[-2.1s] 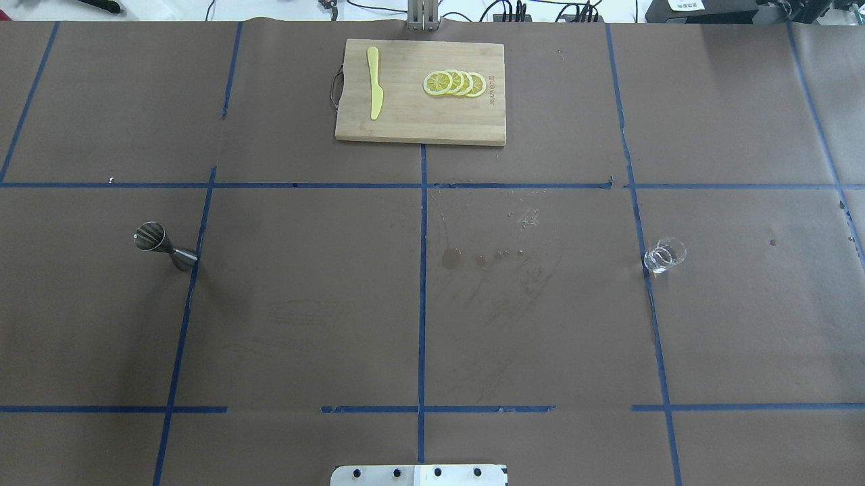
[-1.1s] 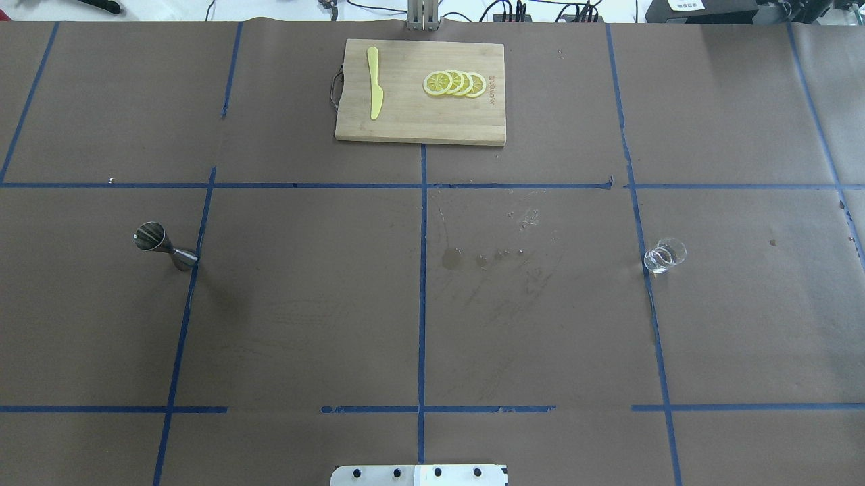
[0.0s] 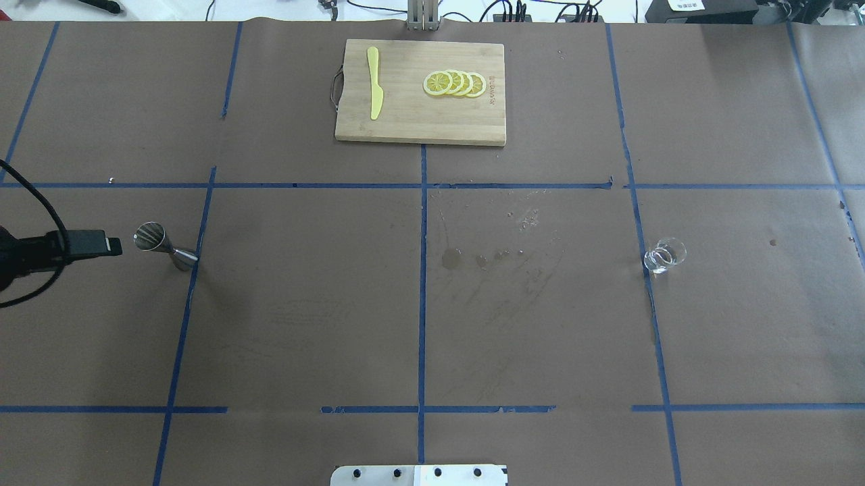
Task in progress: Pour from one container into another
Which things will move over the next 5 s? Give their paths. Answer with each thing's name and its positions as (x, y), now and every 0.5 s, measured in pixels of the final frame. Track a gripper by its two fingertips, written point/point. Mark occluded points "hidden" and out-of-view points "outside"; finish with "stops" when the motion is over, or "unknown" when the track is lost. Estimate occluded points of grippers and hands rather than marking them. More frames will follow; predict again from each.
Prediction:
robot's left gripper: (59, 259)/(115, 246) (86, 283)/(146, 272) (104, 297)/(166, 286) (128, 283)/(185, 268) (124, 265)/(180, 248) (142, 258)/(194, 241) (137, 253)/(190, 237) (136, 252)/(186, 238) (150, 251)/(195, 239) (149, 249)/(190, 238) (150, 247)/(188, 237)

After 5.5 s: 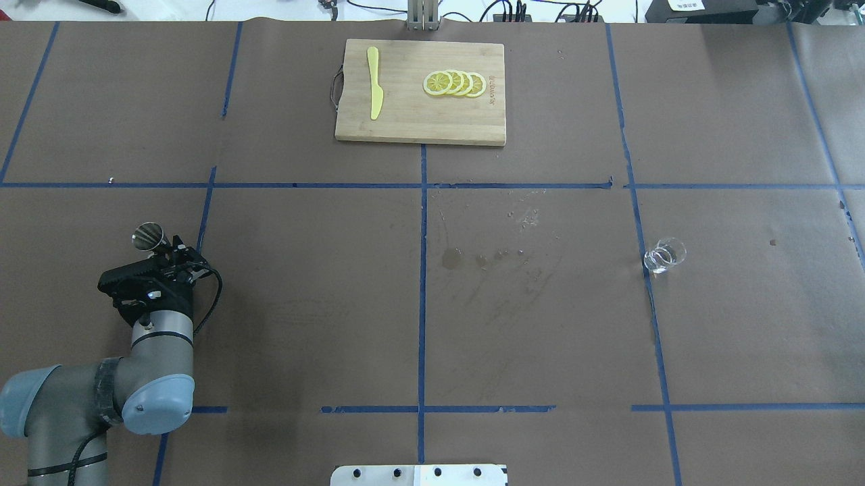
steel jigger: (164, 246) (156, 235) (158, 207) (195, 186) (238, 165) (266, 164) (290, 174) (306, 177) (317, 178) stops
robot's left gripper: (158, 244)/(182, 237) (159, 233)/(171, 229) (155, 205)/(167, 201) (208, 183)/(221, 180) (249, 162)/(263, 161) (267, 162)/(281, 165) (294, 172)/(307, 177) (320, 175)/(333, 181) stops
robot's right gripper: outside outside outside outside (845, 169)/outside (782, 183)/(840, 190) (736, 196)/(796, 203) (720, 210)/(779, 220) (720, 241)/(780, 247) (703, 256)/(764, 259) (691, 278)/(746, 276)

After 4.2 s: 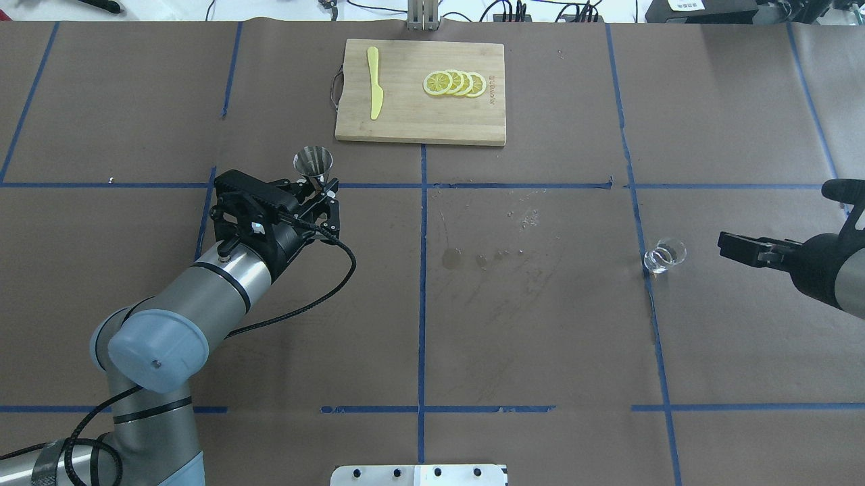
robot's right gripper: (716, 247)/(776, 252) (693, 266)/(752, 266) (684, 283)/(738, 279) (655, 288)/(707, 282) (648, 284)/(700, 277) (656, 263)/(708, 258) (644, 252)/(693, 246) (630, 249)/(679, 243) (625, 250)/(672, 243) (626, 248)/(670, 242) (632, 240)/(664, 236)

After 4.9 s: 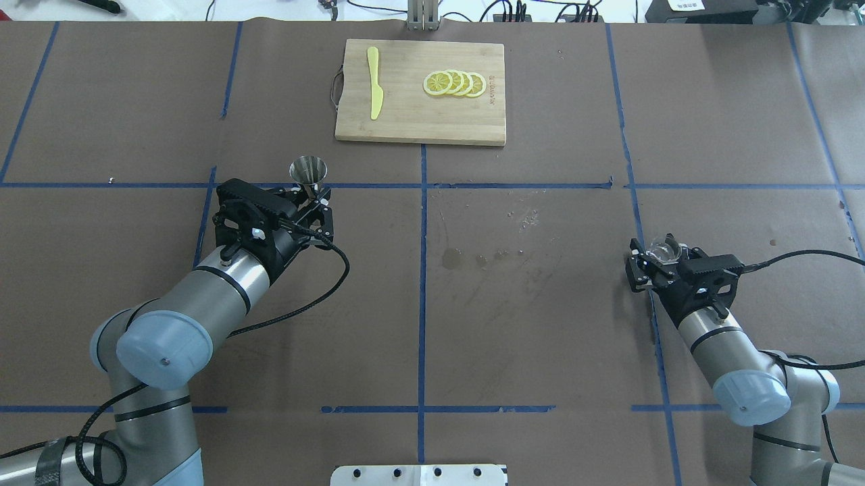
steel jigger: (315, 186) (316, 184) (328, 189) (342, 195) (370, 202) (400, 209) (422, 214) (431, 215) (441, 217) (445, 217) (449, 217)
small clear glass cup: (661, 251) (665, 238) (655, 219) (644, 199) (606, 173) (565, 147) (534, 134) (519, 140) (504, 147) (494, 159) (486, 170)
robot's left gripper: (315, 184)/(328, 190) (319, 182)/(331, 188) (321, 183)/(334, 189) (341, 194)/(353, 199) (380, 206)/(391, 212) (405, 208)/(417, 214) (425, 215)/(437, 221) (439, 217)/(451, 222) (442, 218)/(454, 224) (444, 220)/(456, 226) (449, 219)/(461, 225)
robot's right gripper: (630, 242)/(665, 238) (640, 228)/(665, 224) (636, 209)/(662, 206) (618, 195)/(645, 185) (580, 167)/(610, 153) (536, 142)/(567, 124) (506, 132)/(538, 112) (490, 135)/(519, 112) (485, 152)/(511, 127) (479, 164)/(502, 137) (472, 173)/(494, 146)

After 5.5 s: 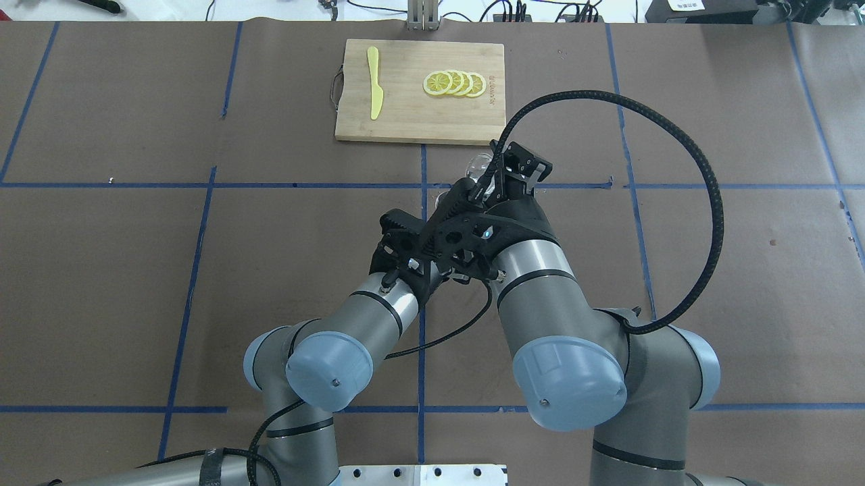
small clear glass cup: (482, 170) (480, 166) (478, 162) (478, 161) (480, 160) (477, 158) (472, 157) (474, 157) (488, 137) (502, 117) (533, 106)
robot's right gripper: (474, 170)/(494, 141) (477, 165)/(495, 136) (475, 158)/(491, 129) (479, 155)/(493, 126) (481, 152)/(495, 124) (481, 150)/(494, 122) (471, 152)/(487, 123) (468, 150)/(488, 122) (467, 136)/(492, 109) (488, 113)/(517, 88) (515, 98)/(549, 80)

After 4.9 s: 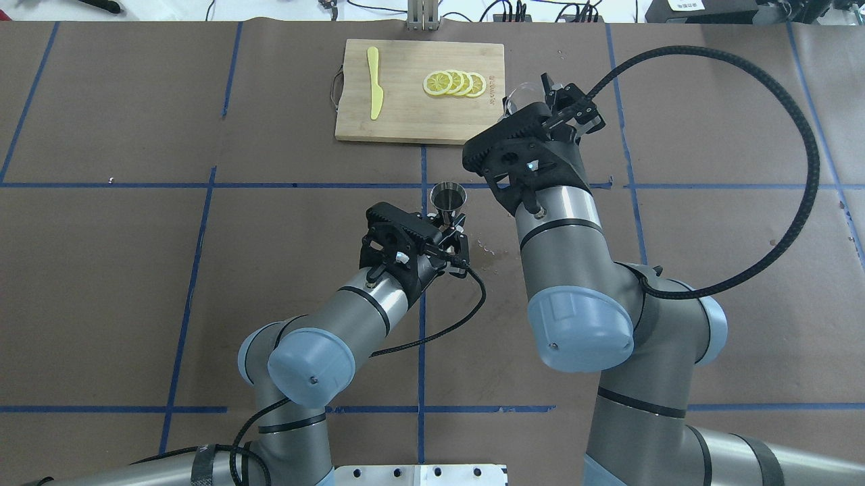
steel jigger: (447, 212) (427, 201) (376, 192) (303, 190) (235, 194) (182, 199) (139, 207) (128, 213) (125, 219) (130, 223) (137, 227)
small clear glass cup: (527, 104) (566, 120) (606, 143) (648, 170) (679, 191) (691, 197) (693, 203) (693, 206) stops
robot's left gripper: (450, 211)/(463, 217) (433, 199)/(445, 205) (380, 190)/(393, 195) (310, 191)/(322, 195) (235, 191)/(248, 193) (189, 199)/(201, 200) (142, 207)/(155, 207) (120, 205)/(133, 204) (126, 212)/(138, 211) (142, 216)/(155, 215) (144, 220)/(156, 219)
robot's right gripper: (510, 99)/(544, 79) (543, 110)/(580, 100) (584, 131)/(619, 126) (618, 162)/(650, 160) (655, 179)/(686, 178) (662, 182)/(691, 187) (665, 191)/(692, 195) stops

